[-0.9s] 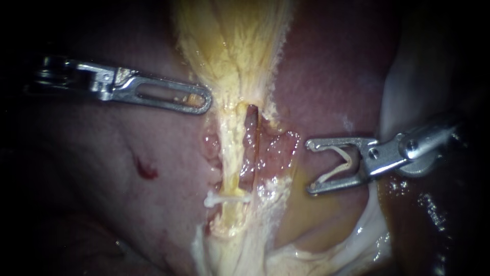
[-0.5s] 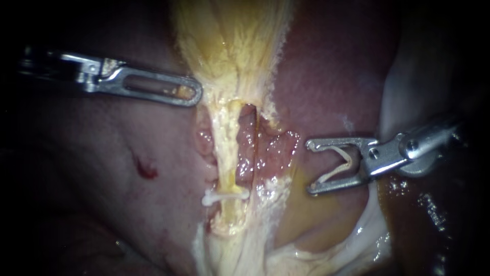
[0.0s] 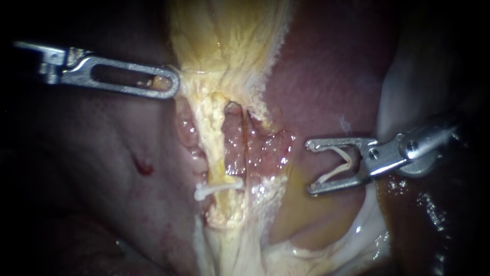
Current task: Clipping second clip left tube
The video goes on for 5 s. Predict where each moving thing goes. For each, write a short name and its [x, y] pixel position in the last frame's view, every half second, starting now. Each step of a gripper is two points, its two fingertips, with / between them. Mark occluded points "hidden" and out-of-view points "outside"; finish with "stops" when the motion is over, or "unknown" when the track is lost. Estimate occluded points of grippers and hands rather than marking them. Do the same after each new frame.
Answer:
white surgical clip: [335, 164] [303, 166] [279, 175] [265, 177] [257, 177] [236, 185] [219, 194] [214, 206] [209, 218] [206, 222] [203, 221]
white surgical clip: [218, 188] [220, 192] [221, 192] [222, 191] [220, 192] [214, 196] [208, 201] [205, 211] [202, 220] [202, 226] [206, 230]
pale yellow tube: [215, 154] [219, 157] [220, 158] [221, 158] [219, 158] [214, 160] [210, 162] [208, 166] [205, 171] [205, 173] [206, 175]
left gripper: [179, 83]/[178, 87] [185, 87]/[184, 91] [186, 88]/[185, 92] [187, 89]/[186, 93] [187, 89]/[186, 93] [187, 90]/[187, 94] [188, 91]/[187, 95] [187, 92]/[186, 96] stops
right gripper: [308, 144]/[310, 190] [276, 146]/[278, 195] [254, 156]/[253, 200] [241, 159]/[239, 201] [233, 160]/[230, 201] [212, 169]/[207, 210] [193, 178]/[188, 220] [184, 191]/[187, 233] [176, 203]/[186, 246] [172, 212]/[182, 245] [171, 217]/[178, 235]

